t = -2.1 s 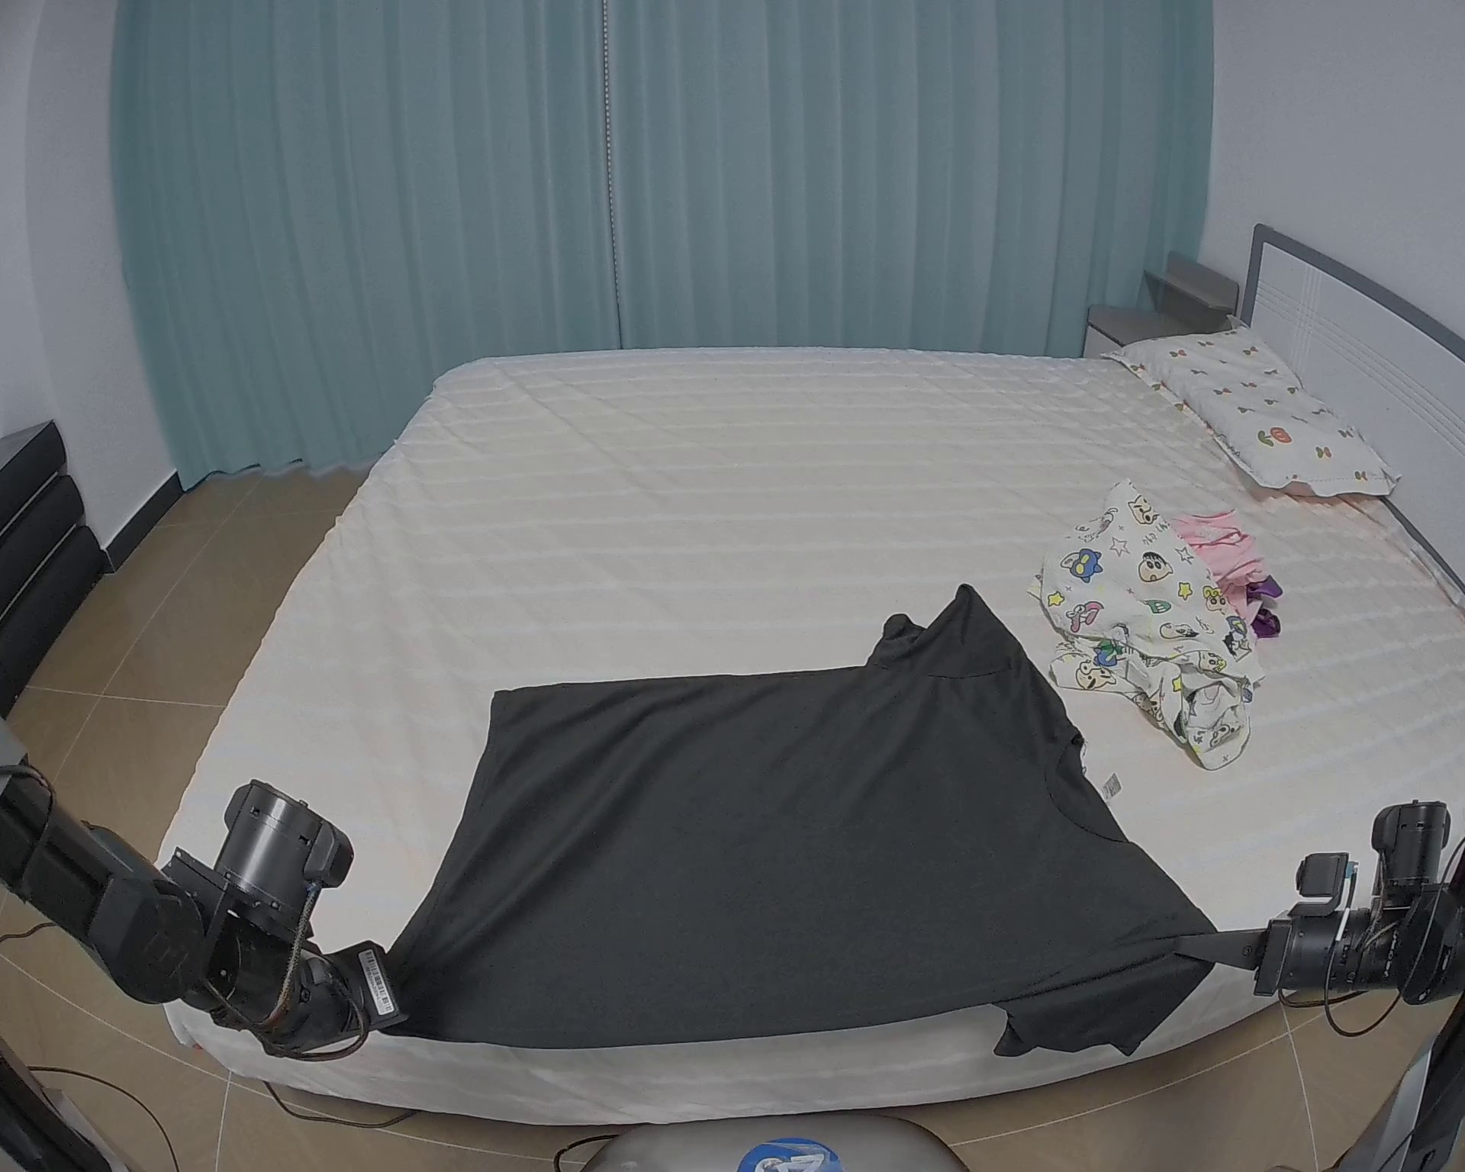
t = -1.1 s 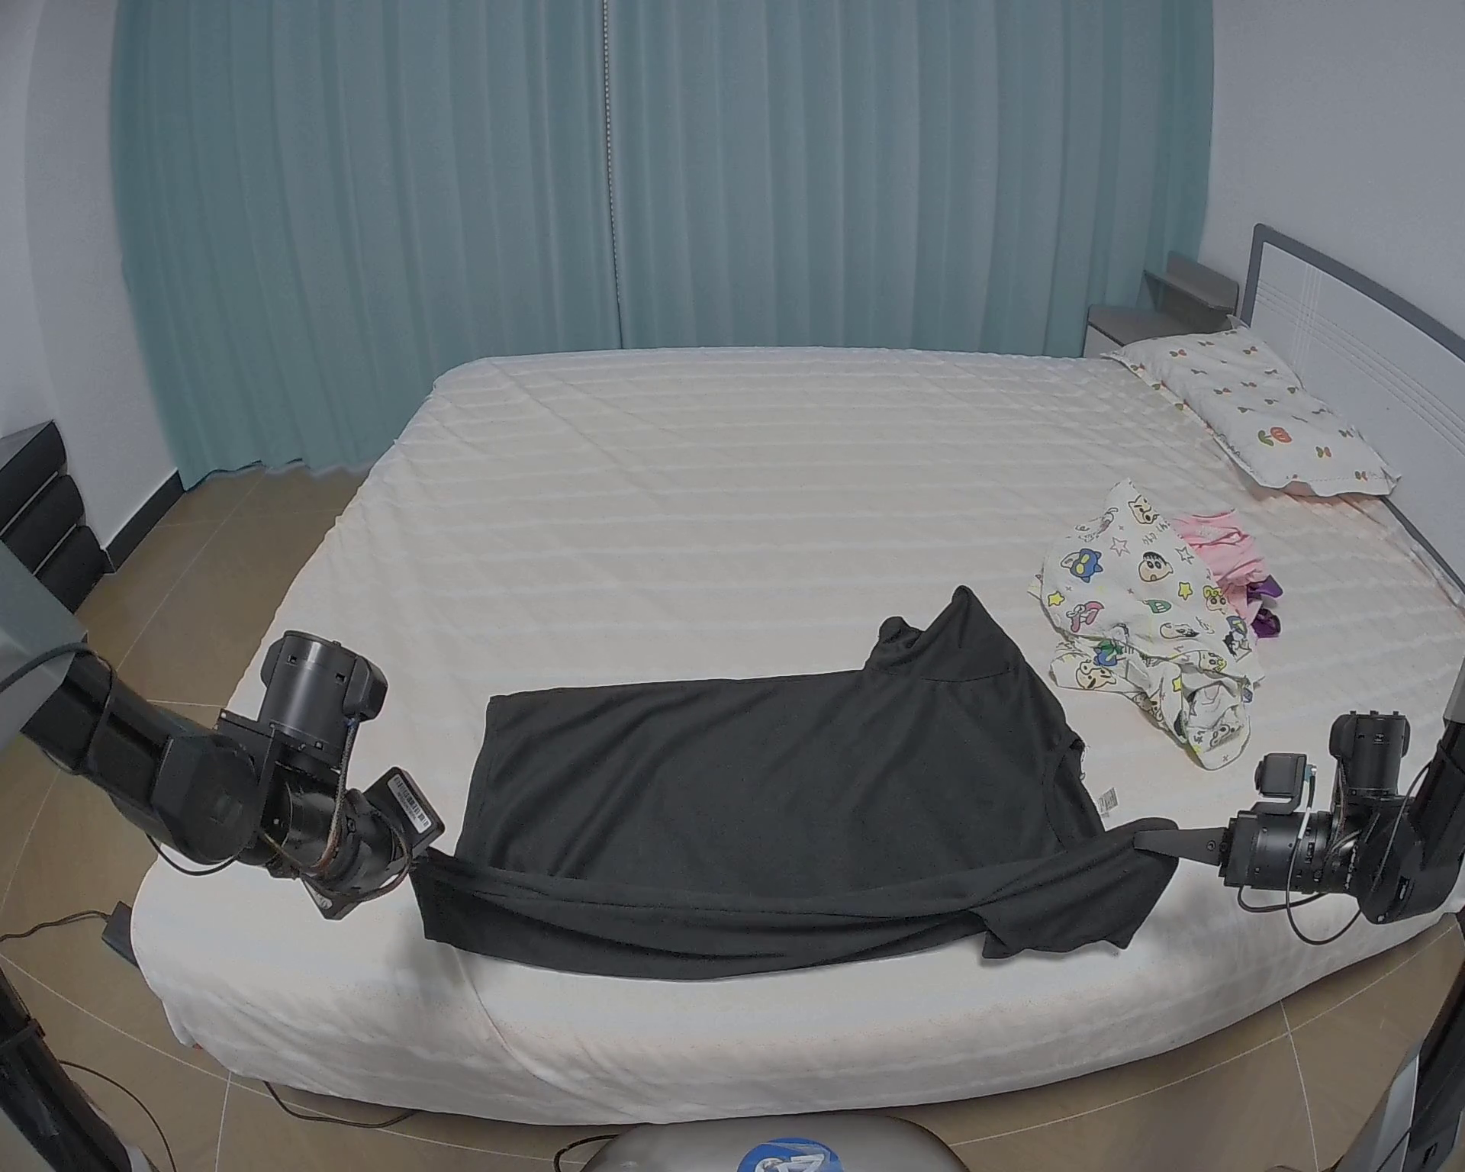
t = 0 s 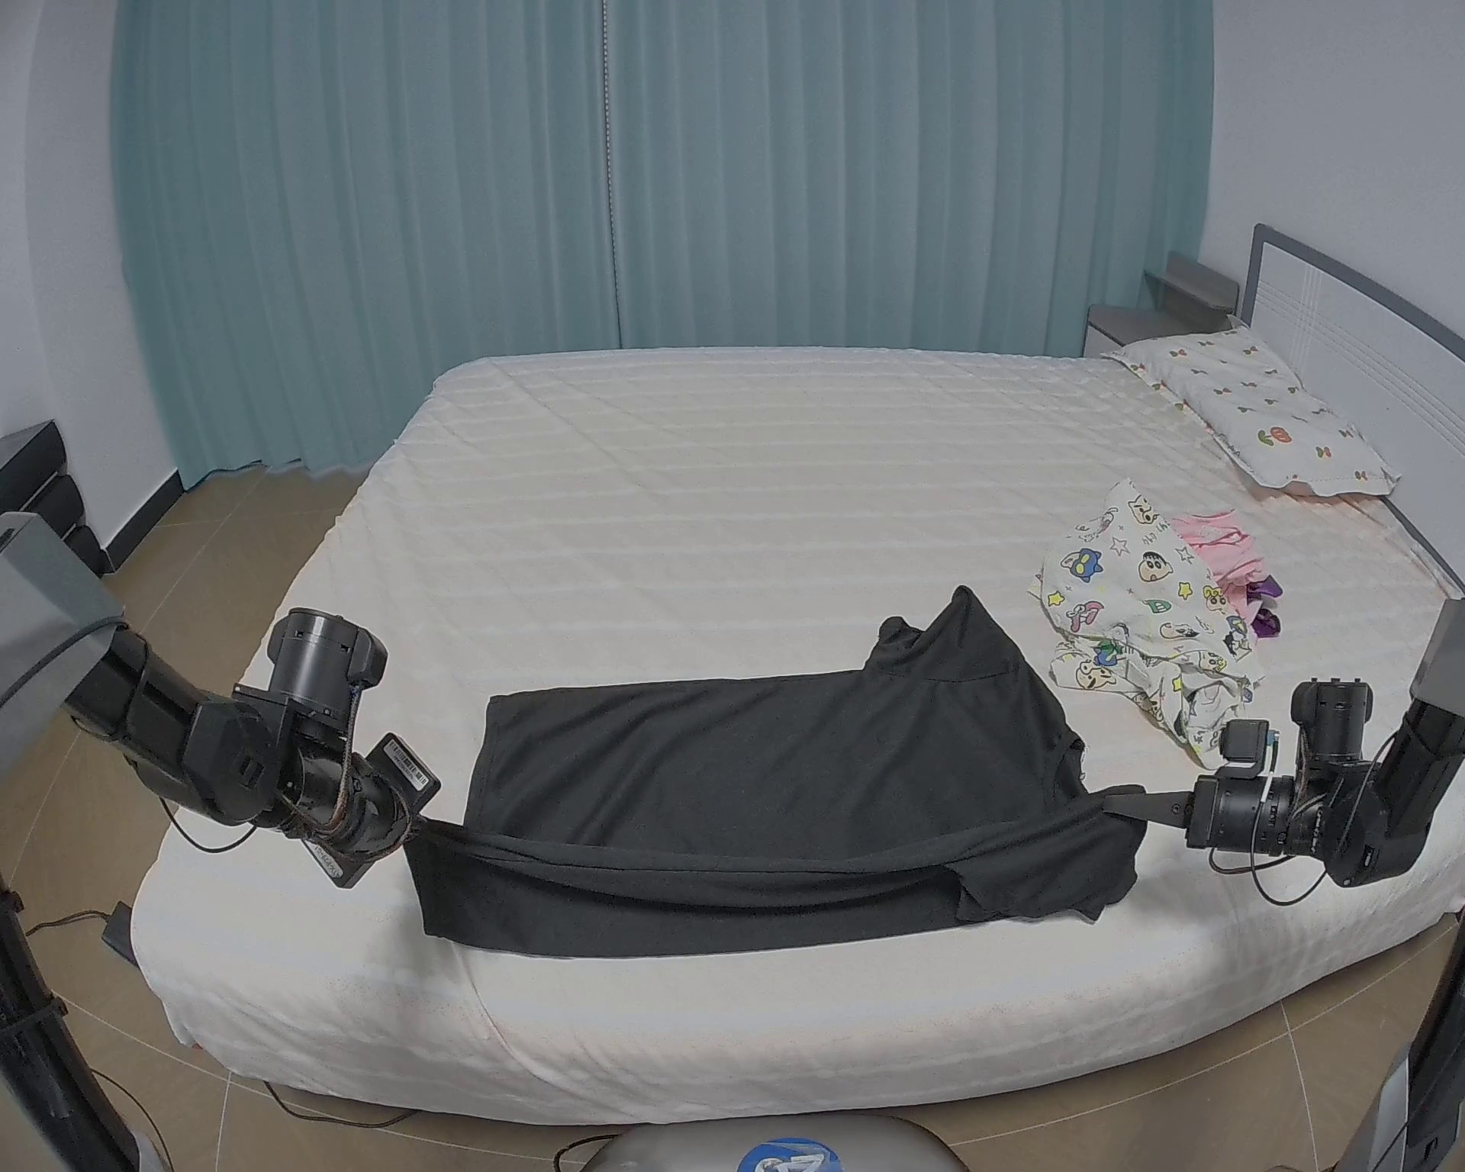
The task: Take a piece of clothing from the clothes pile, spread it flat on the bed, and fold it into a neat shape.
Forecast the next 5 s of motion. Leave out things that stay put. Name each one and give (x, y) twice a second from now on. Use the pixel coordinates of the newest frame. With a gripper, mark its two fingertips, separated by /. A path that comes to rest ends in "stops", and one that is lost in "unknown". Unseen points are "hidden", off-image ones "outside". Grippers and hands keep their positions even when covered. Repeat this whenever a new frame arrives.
black T-shirt: (790, 803) (790, 802) (790, 800) (789, 799) (787, 798) (784, 797) (783, 797) (786, 795) (755, 794) (740, 802) (739, 803)
robot's left gripper: (419, 826)/(424, 821) (446, 796)/(450, 791) (457, 801)/(461, 796) (466, 811)/(470, 807) (466, 814)/(470, 809) (436, 852)/(498, 780) (407, 851)/(469, 771) (444, 891)/(505, 802) (452, 901)/(514, 811) (416, 929)/(485, 843) (409, 944)/(473, 864)
robot's right gripper: (1107, 796)/(1108, 796) (1090, 780)/(1091, 780) (1076, 769)/(1077, 770) (1054, 778)/(1056, 778) (1048, 766)/(1050, 766) (1038, 741)/(1074, 765) (1094, 712)/(1124, 753) (1093, 753)/(1115, 818) (1074, 766)/(1104, 831) (1015, 791)/(1064, 852) (981, 842)/(1041, 899)

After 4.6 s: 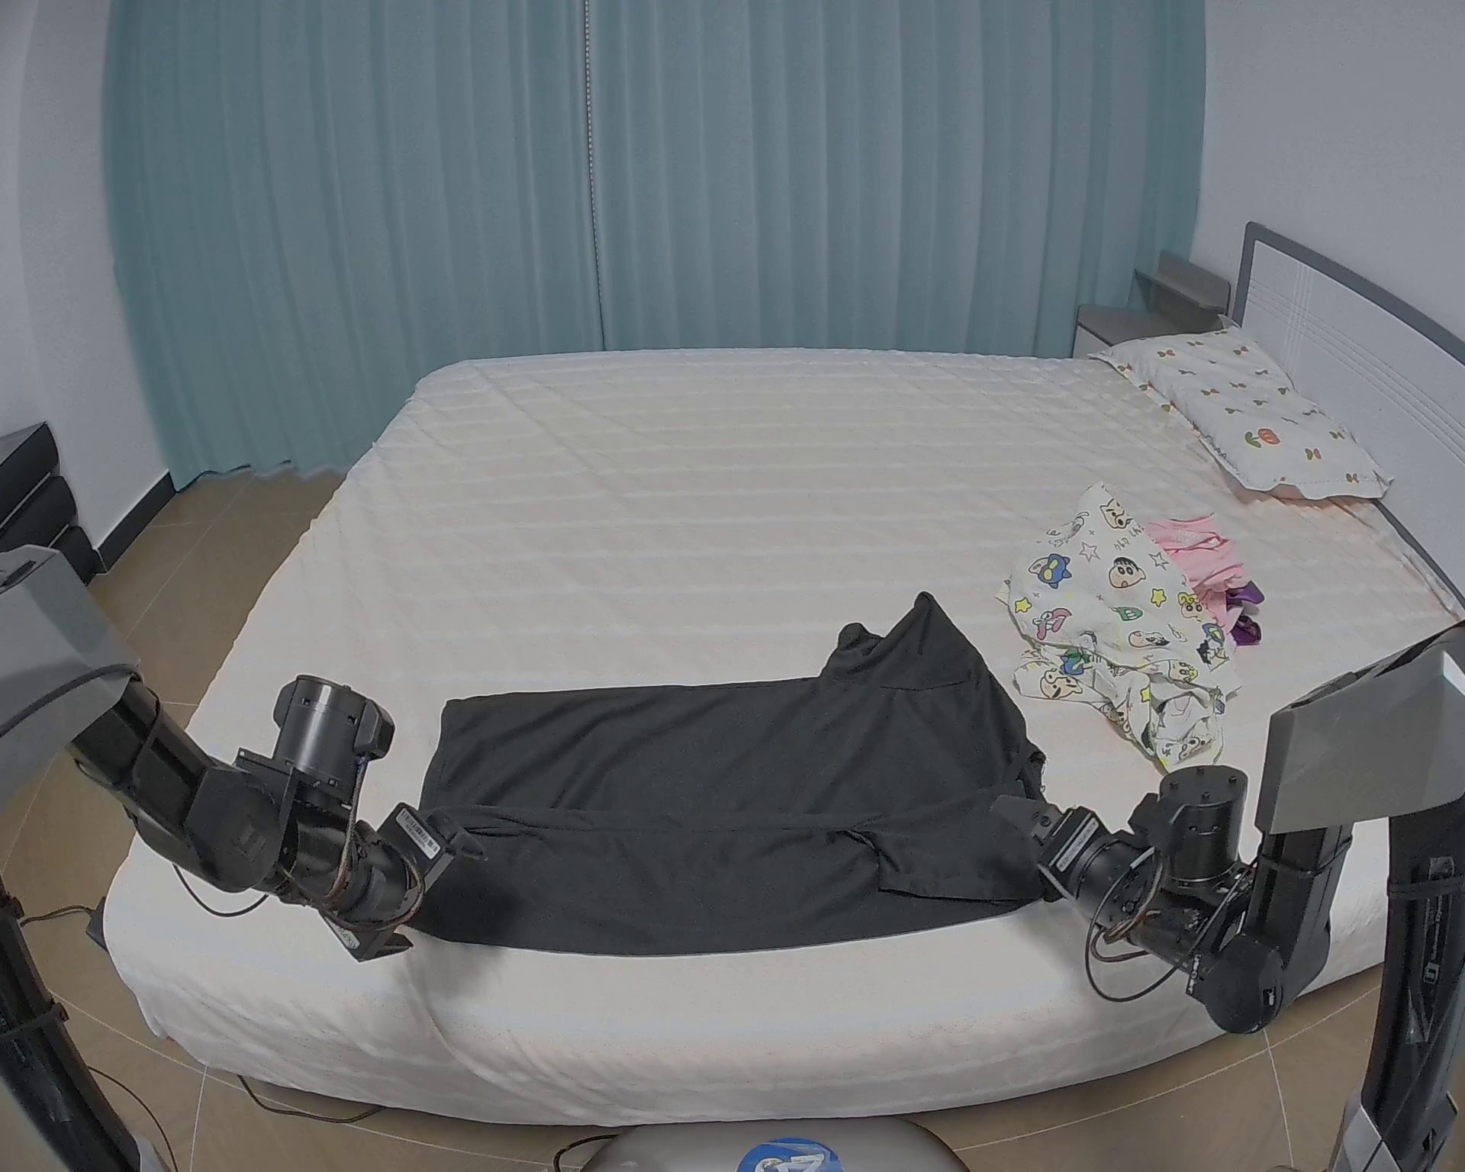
black T-shirt: (739, 803) (739, 803) (739, 803) (739, 803) (739, 802) (739, 802) (739, 803) (738, 820) (735, 851) stops
robot's left gripper: (407, 944)/(478, 861) (407, 951)/(472, 874) (418, 937)/(485, 865) (441, 920)/(452, 909) (436, 909)/(440, 905) (436, 907)/(440, 903) (430, 919)/(434, 915) (414, 949)/(419, 945) (408, 988)/(413, 985) (372, 1021)/(453, 968) (326, 979)/(404, 917)
robot's right gripper: (994, 804)/(1047, 864) (982, 848)/(1042, 906) (979, 857)/(1039, 914) (969, 867)/(1032, 921) (943, 862)/(1007, 917) (953, 831)/(1007, 891) (992, 857)/(996, 862) (1018, 883)/(1022, 887) (1019, 907)/(1023, 911) (991, 890)/(1056, 944) (1059, 871)/(1125, 919)

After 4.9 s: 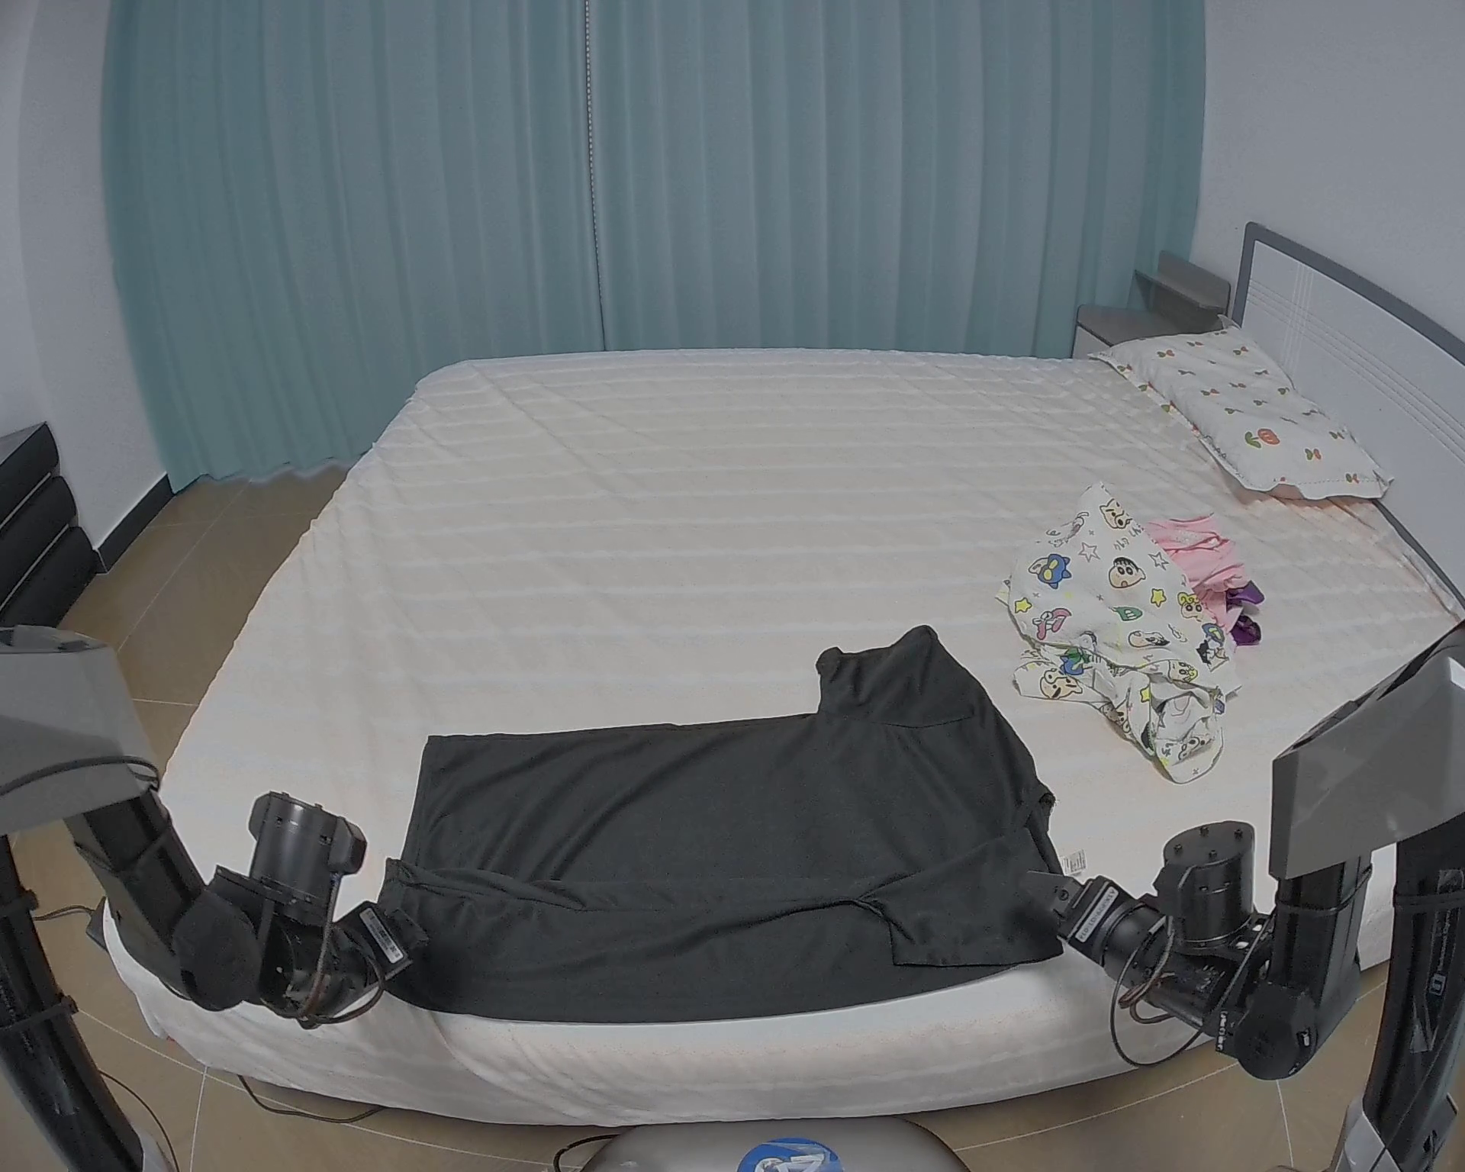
robot's left gripper: (335, 992)/(415, 935) (348, 895)/(419, 824) (390, 885)/(449, 834) (403, 872)/(407, 868) (401, 876)/(405, 873) (398, 882)/(402, 879) (378, 885)/(382, 882) (350, 915)/(355, 912) (337, 921)/(343, 918) (337, 934)/(342, 932) (368, 904)/(373, 902)
robot's right gripper: (1041, 872)/(1107, 922) (1084, 854)/(1147, 899) (1040, 848)/(1104, 876) (1004, 842)/(1070, 854) (999, 842)/(1044, 850) (1033, 827)/(1037, 828) (1041, 812)/(1045, 812) (1052, 814)/(1055, 814) stops

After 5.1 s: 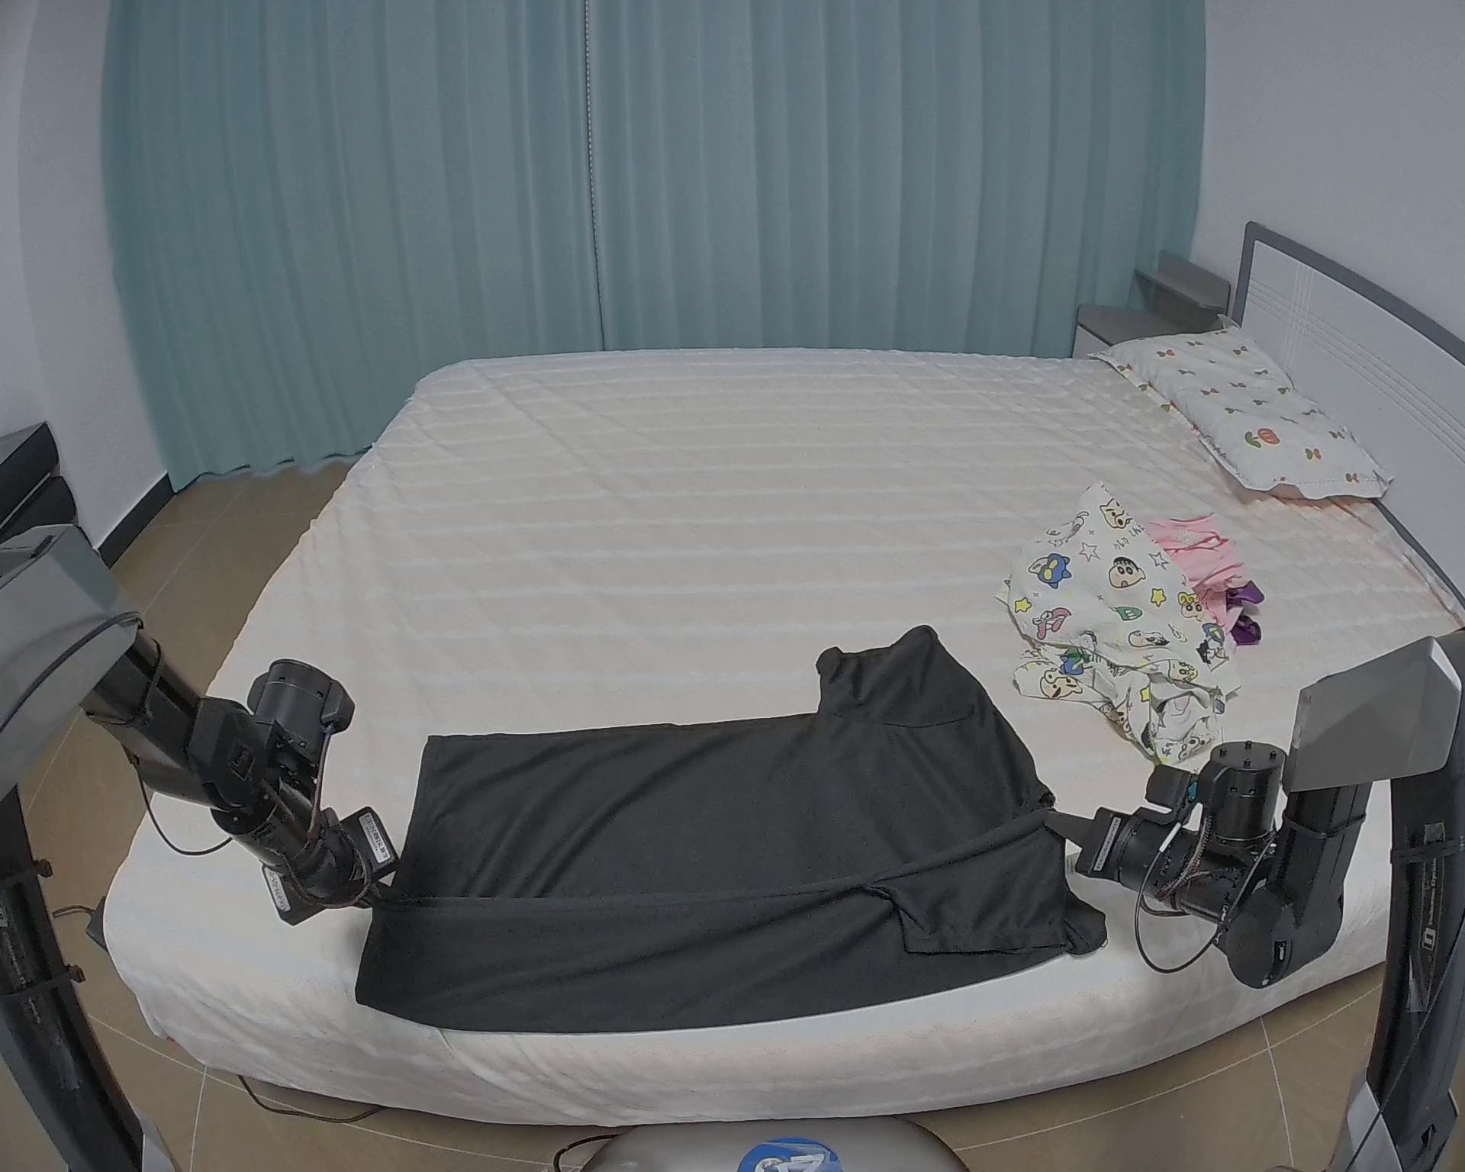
black T-shirt: (732, 861) (732, 858) (742, 859) (752, 860) (762, 861) (765, 876) (768, 891) stops
robot's left gripper: (374, 898)/(379, 895) (393, 889)/(398, 885) (358, 917)/(439, 863) (336, 894)/(408, 825) (332, 887)/(402, 815) (351, 884)/(420, 810) (386, 815)/(450, 737) (432, 784)/(501, 726) (447, 791)/(514, 742) (470, 773)/(474, 770) (458, 773)/(462, 770)
robot's right gripper: (1052, 811)/(1055, 811) (1043, 820)/(1049, 821) (1023, 792)/(1075, 823) (1053, 765)/(1094, 816) (1053, 762)/(1094, 813) (1049, 763)/(1091, 814) (1045, 765)/(1087, 815) (1032, 769)/(1079, 815) (1025, 755)/(1075, 800) (1007, 705)/(1066, 745) (995, 687)/(1059, 705)

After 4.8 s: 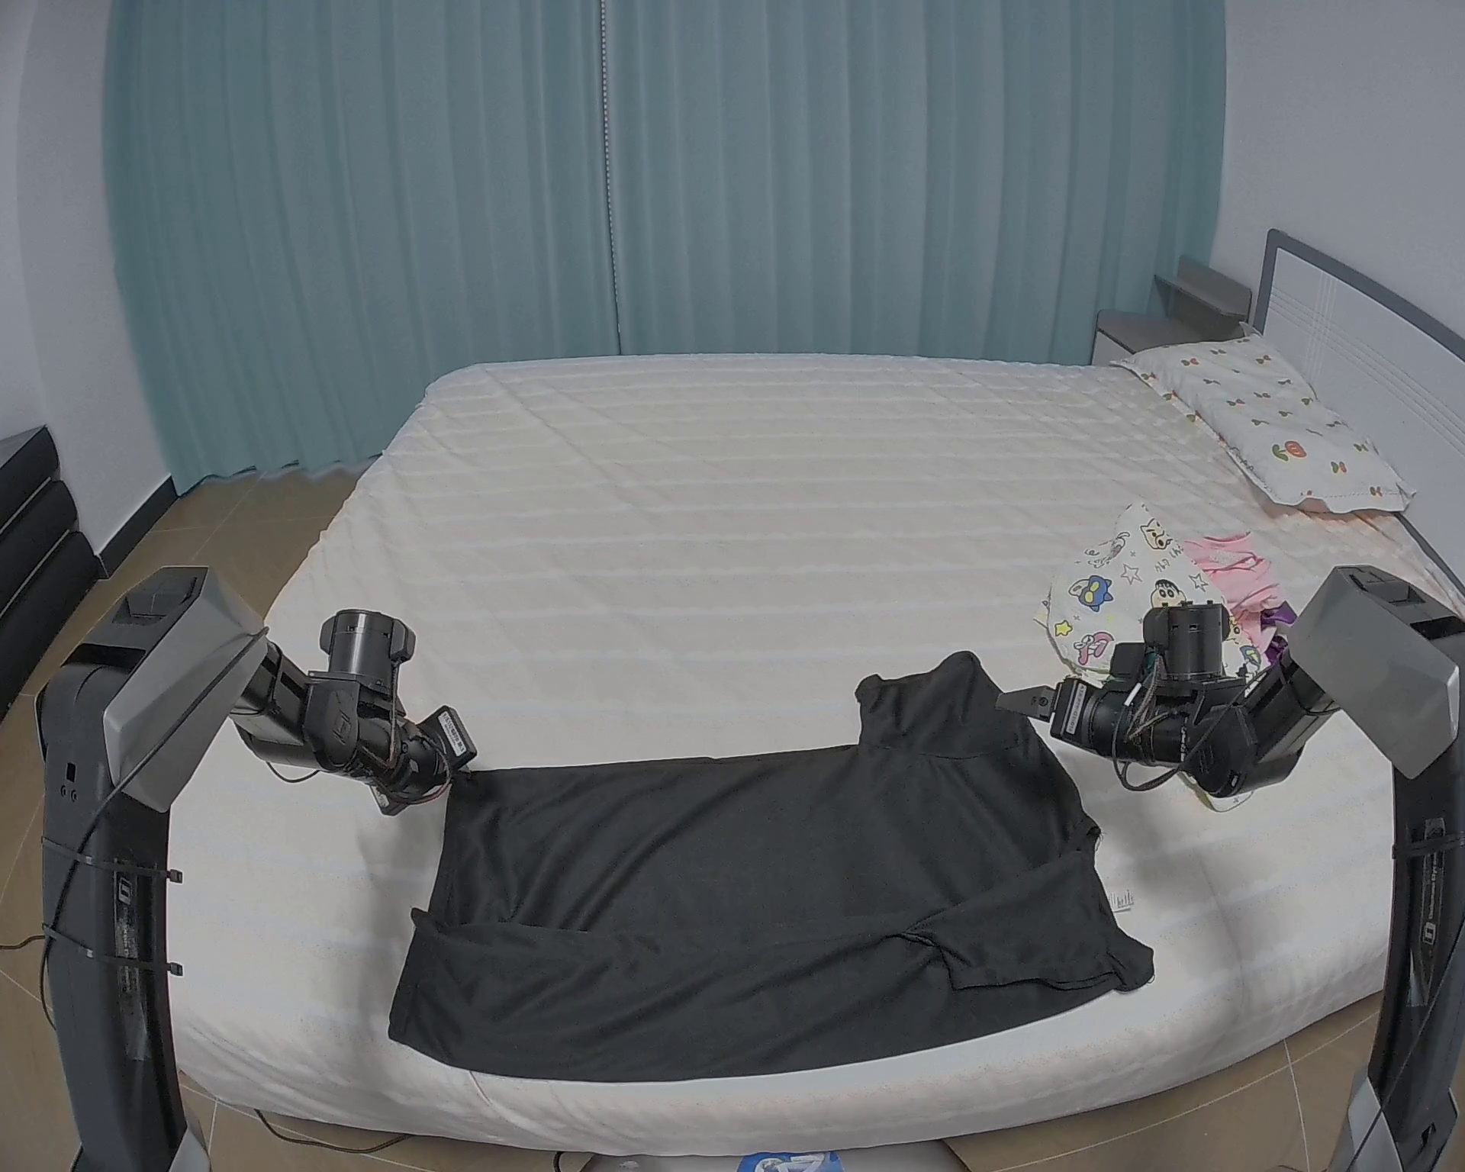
robot's left gripper: (461, 774)/(465, 771) (456, 769)/(460, 765) (453, 768)/(457, 765) (434, 753)/(438, 749) (412, 755)/(416, 752) (409, 746)/(413, 743) (414, 734)/(418, 731) (411, 754)/(415, 751) (405, 770)/(454, 732) (427, 775)/(493, 721) (469, 760)/(475, 755)
robot's right gripper: (1003, 692)/(1067, 716) (978, 688)/(1041, 703) (1004, 696)/(1009, 697) (1021, 668)/(1024, 669) (1024, 659)/(1027, 660) (1046, 638)/(1049, 639) (1052, 637)/(1055, 639) (1065, 666)/(1067, 667) (1062, 679)/(1065, 680) (1058, 688)/(1060, 689) (1055, 692)/(1058, 694)

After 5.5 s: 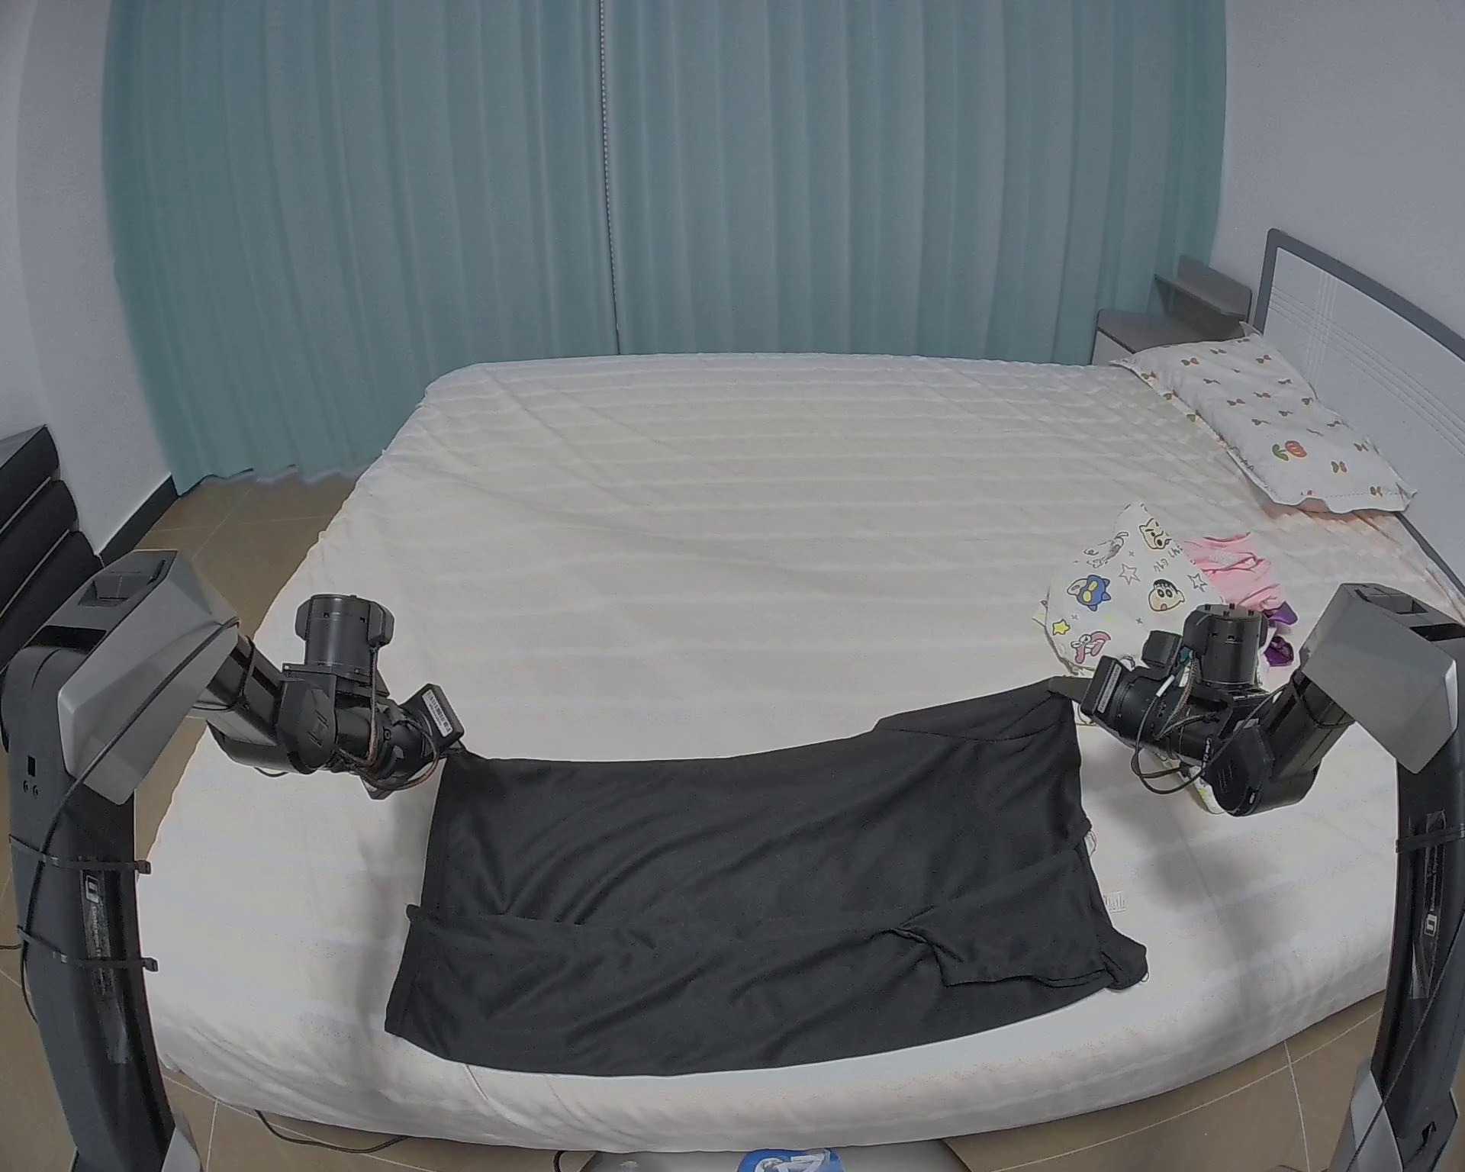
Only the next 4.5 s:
black T-shirt: (765, 893) (764, 884) (762, 885) (762, 895) (755, 881) (755, 884) (765, 913) (769, 934) (769, 945) (769, 950)
robot's left gripper: (450, 746)/(454, 743) (422, 741)/(426, 738) (413, 745)/(417, 741) (411, 765)/(415, 762) (401, 739)/(404, 736) (400, 753)/(403, 749) (401, 806)/(404, 803) (393, 870)/(396, 867) (391, 926)/(395, 924) (389, 955)/(395, 952)
robot's right gripper: (1058, 675)/(1061, 676) (1069, 662)/(1072, 664) (1075, 670)/(1077, 672) (1072, 688)/(1074, 690) (1066, 676)/(1069, 678) (1070, 678)/(1072, 681) (1082, 733)/(1084, 735) (1096, 789)/(1098, 790) (1099, 839)/(1102, 840) (1098, 860)/(1103, 861)

